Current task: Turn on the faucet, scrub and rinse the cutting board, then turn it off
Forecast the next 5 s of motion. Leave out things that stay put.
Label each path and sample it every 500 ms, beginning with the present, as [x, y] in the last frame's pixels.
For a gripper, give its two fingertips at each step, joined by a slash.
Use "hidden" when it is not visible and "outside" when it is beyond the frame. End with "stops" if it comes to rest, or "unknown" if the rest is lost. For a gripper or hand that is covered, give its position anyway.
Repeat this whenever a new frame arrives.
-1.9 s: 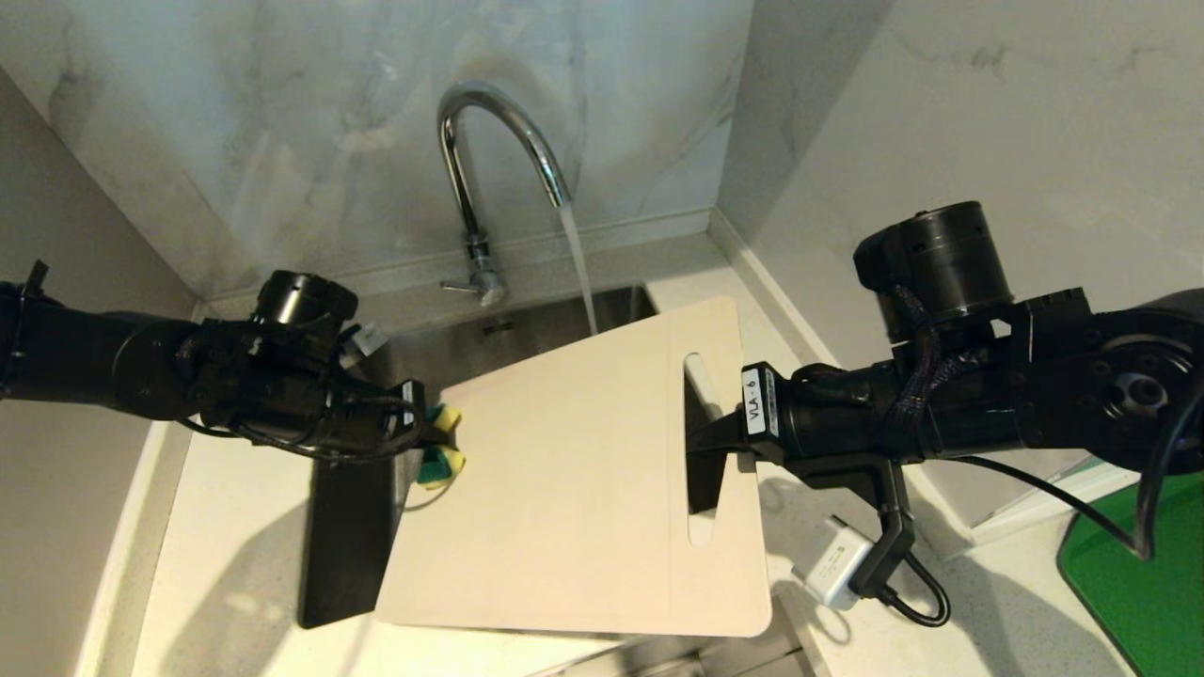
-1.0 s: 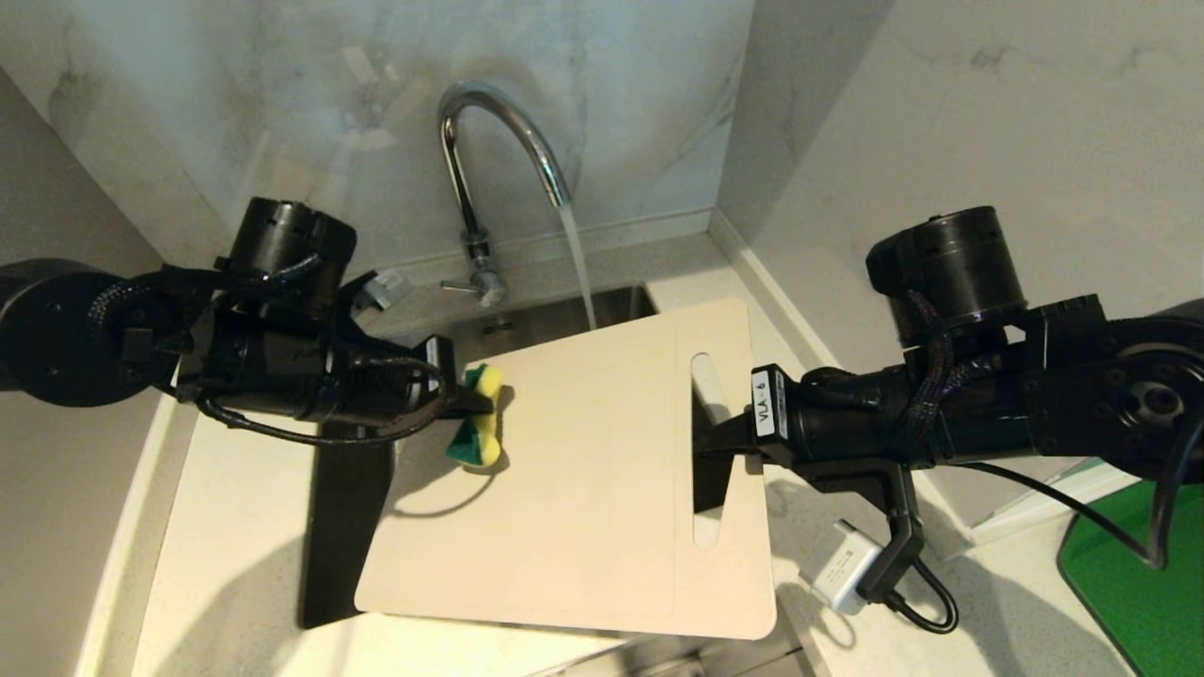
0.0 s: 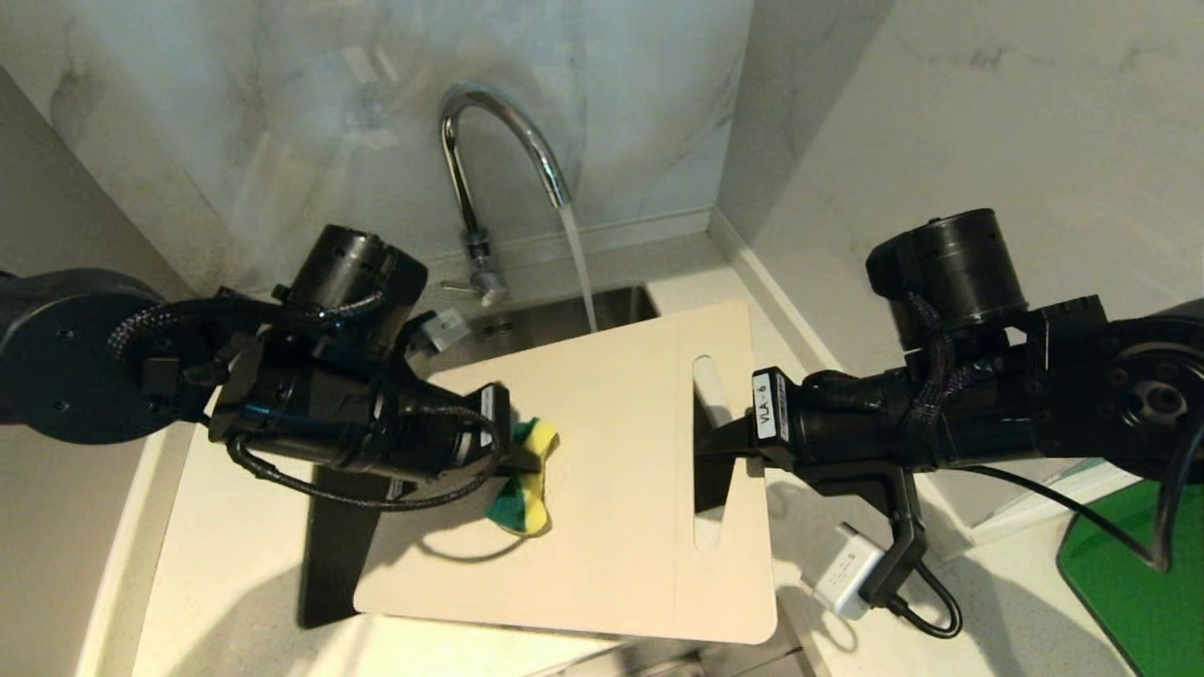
beige cutting board: [581, 481] [592, 489] [593, 489] [589, 489] [589, 489] [593, 491] [605, 492] stops
yellow and green sponge: [523, 478] [482, 497] [427, 511] [390, 518] [446, 512] [528, 530] [533, 573] [500, 591] [445, 595] [396, 593] [370, 554]
robot's left gripper: [527, 474]/[529, 473] [486, 501]/[488, 500] [422, 512]/[424, 511] [385, 515]/[386, 514] [454, 513]/[455, 512] [543, 531]/[546, 530] [546, 574]/[548, 574] [502, 589]/[503, 588] [445, 596]/[447, 595] [391, 601]/[393, 600] [382, 554]/[384, 553]

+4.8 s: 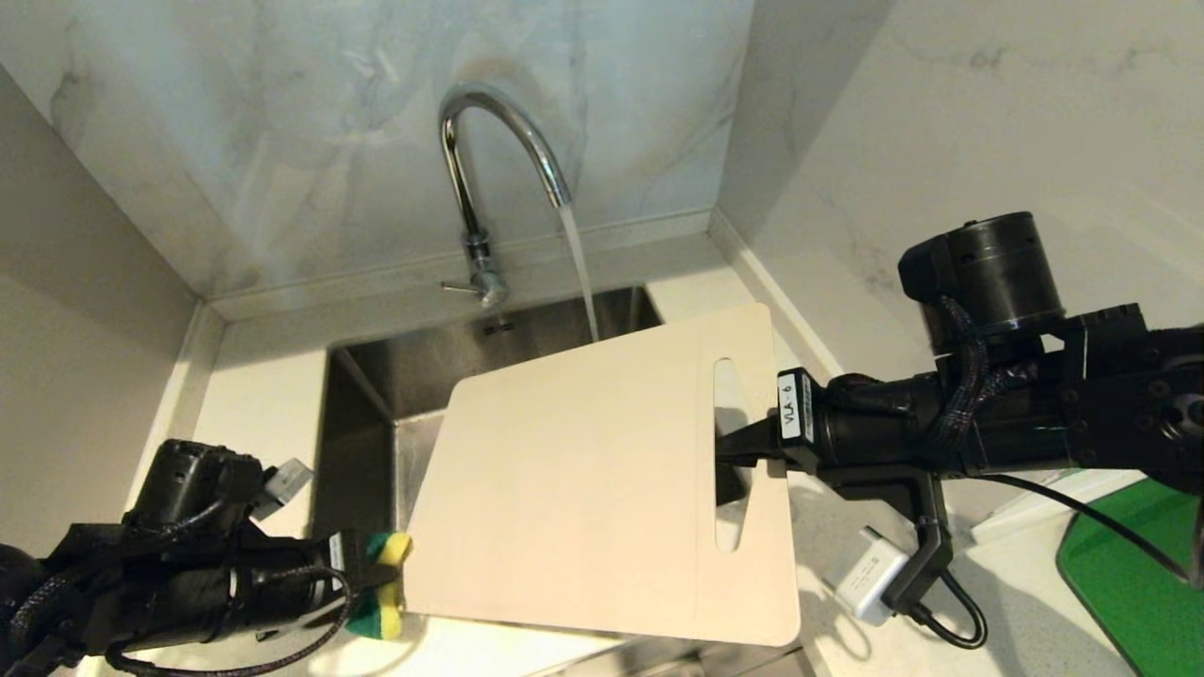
beige cutting board: [611, 487] [609, 494] [608, 499] [615, 503] [630, 506] [643, 504] [657, 503] [664, 503] [665, 506] [670, 504] [677, 503]
yellow and green sponge: [378, 585] [359, 509] [342, 443] [339, 402] [346, 365] [360, 352] [374, 338] [382, 331] stops
robot's left gripper: [385, 583]/[386, 582] [361, 511]/[363, 510] [344, 435]/[345, 434] [340, 404]/[341, 403] [348, 367]/[349, 366] [375, 327]/[376, 326] [384, 331]/[385, 330] stops
robot's right gripper: [718, 455]/[712, 451] [720, 461]/[715, 457] [728, 468]/[722, 464] [731, 470]/[726, 466] [751, 478]/[745, 474] [766, 481]/[761, 477] [773, 482]/[767, 478] [781, 481]/[775, 477] [781, 485]/[775, 480] [785, 483]/[779, 479] [795, 475]/[790, 471]

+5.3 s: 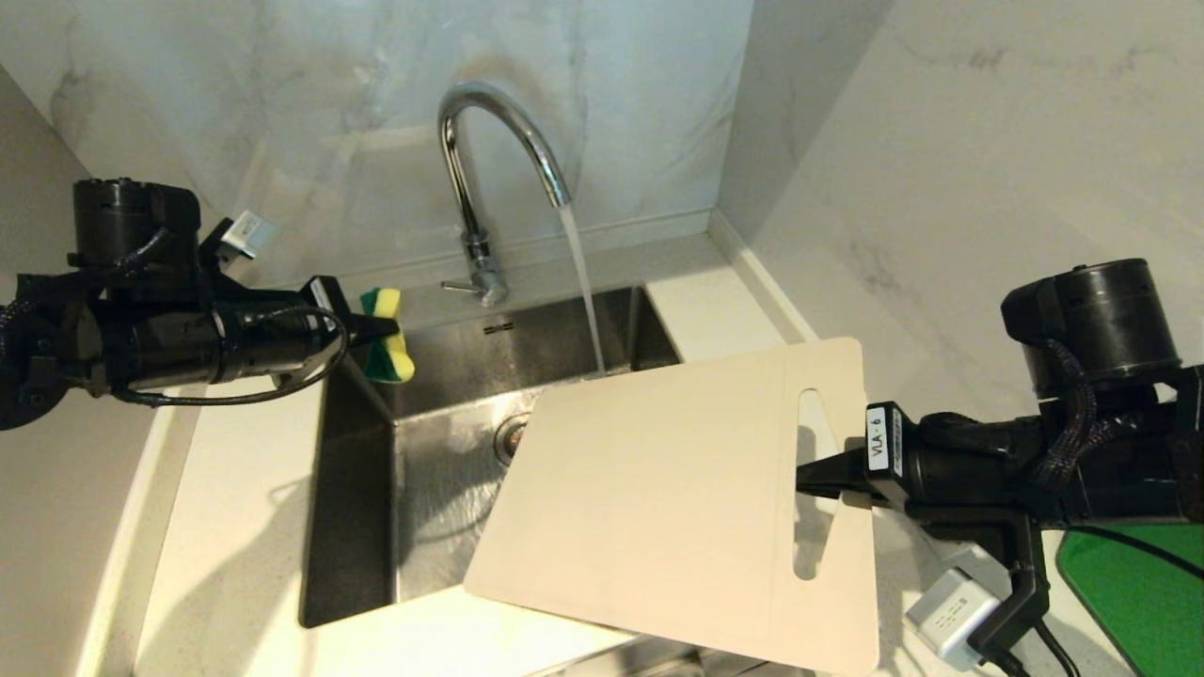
beige cutting board: [681, 502] [700, 500] [721, 469] [707, 423] [666, 398] [645, 390] [637, 385] [631, 384] [617, 376] [615, 403] [590, 433]
yellow and green sponge: [386, 335] [392, 339] [404, 347] [401, 344] [407, 342] [407, 339] [406, 338] [406, 337] [406, 337] [406, 337] [424, 346]
robot's left gripper: [387, 336]/[388, 335] [394, 339]/[395, 338] [407, 349]/[408, 348] [402, 344]/[403, 343] [411, 344]/[413, 343] [410, 340]/[411, 339] [408, 338]/[410, 337] [409, 338]/[410, 337] [409, 337]/[410, 336] [409, 337]/[410, 336] [426, 348]/[428, 347]
robot's right gripper: [800, 484]/[795, 479] [822, 486]/[817, 481] [849, 461]/[843, 456] [826, 418]/[821, 413] [778, 383]/[772, 379] [739, 373]/[733, 370] [726, 366]/[721, 363] [715, 362]/[710, 359] [700, 356]/[695, 354] [701, 379]/[696, 376] [677, 406]/[672, 403]

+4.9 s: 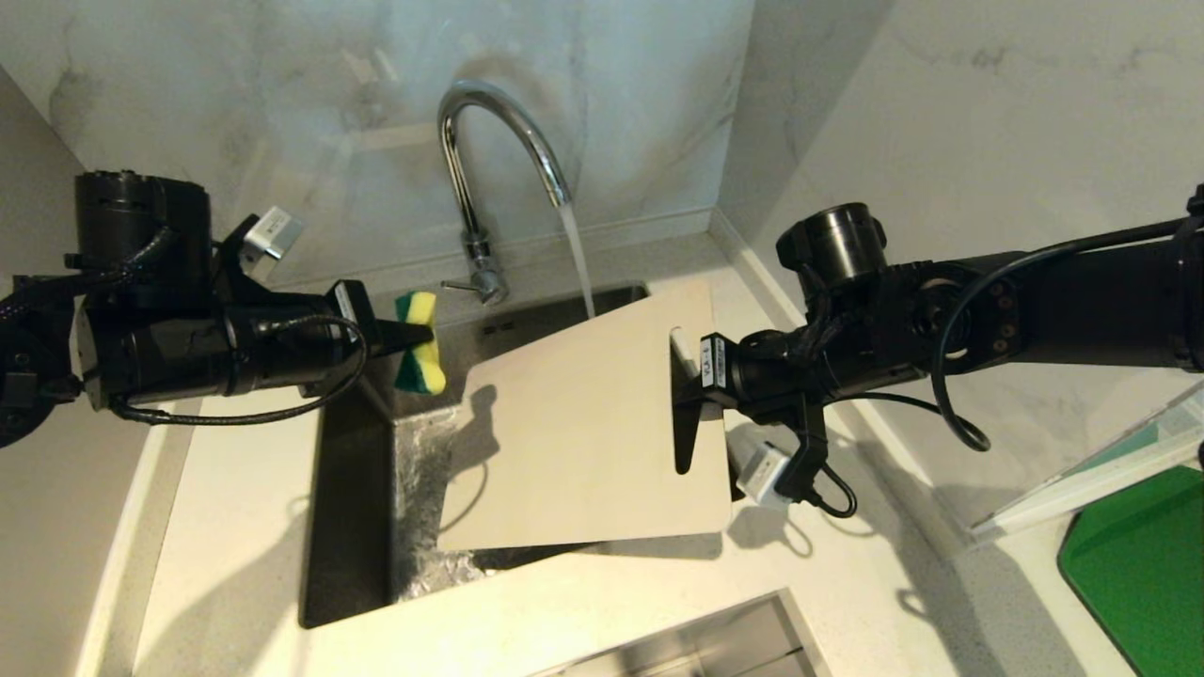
beige cutting board: [591, 433] [585, 436] [563, 453] [569, 455] [575, 456] [579, 455] [574, 448] [564, 439] [565, 441] [572, 444] [576, 444]
yellow and green sponge: [419, 342] [456, 365] [525, 340] [503, 366] [482, 391] [454, 414] [403, 427] [440, 394] [521, 413] [519, 453] [460, 476]
robot's left gripper: [421, 343]/[423, 342] [459, 365]/[460, 364] [527, 338]/[529, 337] [531, 367]/[533, 367] [493, 389]/[494, 389] [451, 417]/[452, 417] [403, 426]/[404, 426] [440, 386]/[441, 385] [534, 414]/[535, 414] [521, 453]/[522, 452] [458, 479]/[459, 479]
robot's right gripper: [679, 403]/[674, 401] [681, 411]/[675, 408] [665, 425]/[659, 421] [669, 426]/[663, 423] [671, 428]/[665, 424] [671, 423]/[665, 420] stops

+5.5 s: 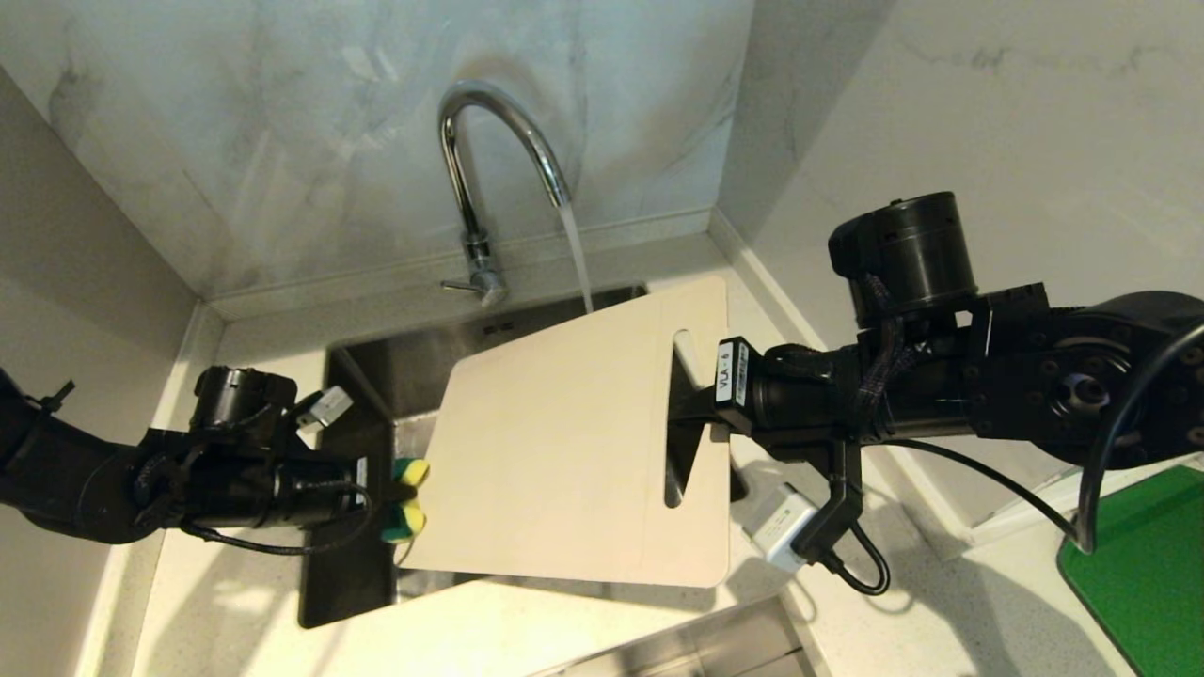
beige cutting board: [579, 444] [575, 443] [570, 442] [572, 443] [579, 443] [580, 440] [578, 425] [599, 422] [657, 425] [715, 429] [794, 391]
yellow and green sponge: [404, 498] [464, 494] [524, 491] [522, 502] [480, 524] [417, 536] [352, 519] [323, 453] [261, 416] [200, 379] [201, 380]
robot's left gripper: [406, 500]/[408, 500] [426, 477]/[427, 476] [524, 490]/[526, 489] [545, 505]/[547, 504] [492, 531]/[493, 530] [420, 534]/[421, 534] [359, 535]/[361, 534] [326, 440]/[328, 439] [261, 388]/[263, 387] [214, 380]/[215, 379] [216, 381]/[217, 379]
robot's right gripper: [672, 418]/[666, 414] [672, 418]/[666, 414] [673, 418]/[667, 414] [673, 419]/[668, 415] [675, 419]/[670, 415] [677, 418]/[671, 414] [676, 410]/[670, 405] [698, 411]/[693, 406] [742, 435]/[738, 429] [837, 447]/[835, 438] [920, 419]/[920, 408]

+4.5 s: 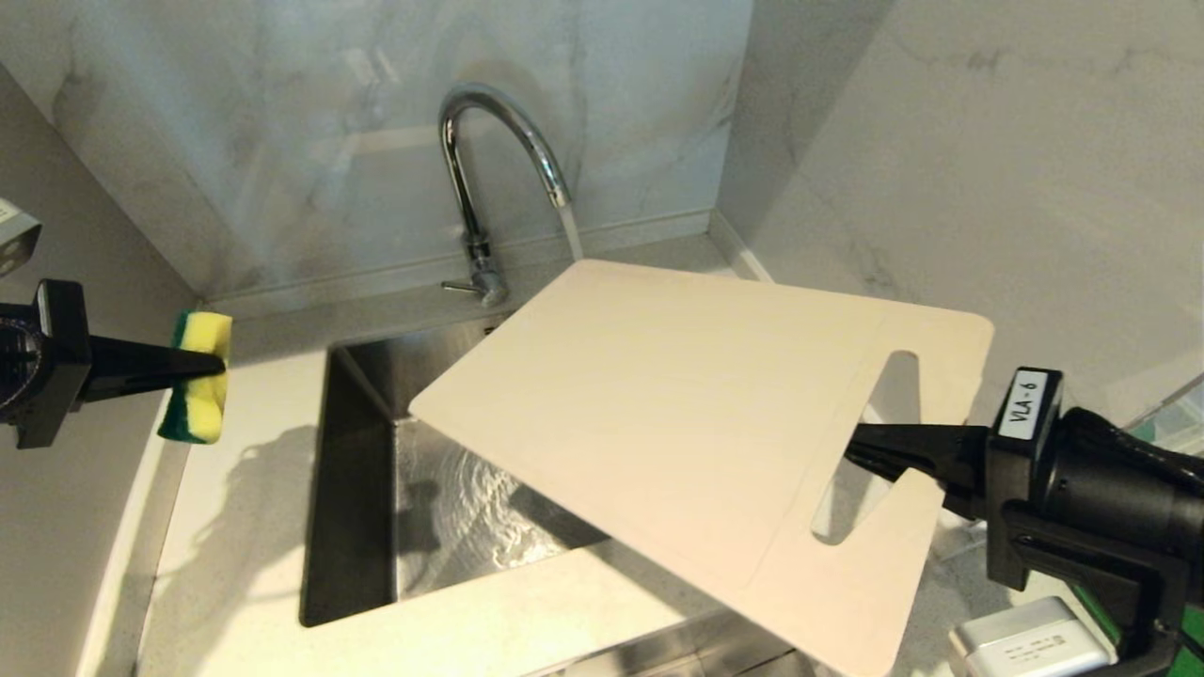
beige cutting board: [719, 429] [796, 395] [833, 451] [883, 460] [888, 469] [872, 479] [856, 489] [838, 509] [820, 528] [804, 536] [790, 536]
yellow and green sponge: [196, 376] [201, 381] [196, 391] [207, 398] [218, 406] [230, 413] [241, 421] [273, 425] [305, 429] [324, 429] [335, 427]
robot's left gripper: [213, 379]/[215, 378] [216, 382]/[217, 380] [213, 393]/[214, 391] [226, 401]/[227, 399] [236, 414]/[238, 412] [251, 419]/[253, 417] [256, 422]/[258, 420] [277, 433]/[279, 431] [312, 446]/[313, 445] [346, 427]/[347, 426] [348, 427]/[350, 425]
robot's right gripper: [846, 445]/[844, 435] [923, 418]/[923, 407] [950, 484]/[949, 474] [998, 504]/[997, 494] [984, 504]/[983, 495] [950, 543]/[950, 533] [940, 561]/[938, 551] [928, 626]/[925, 612] [884, 666]/[879, 647] [843, 671]/[837, 651] outside/[817, 673]

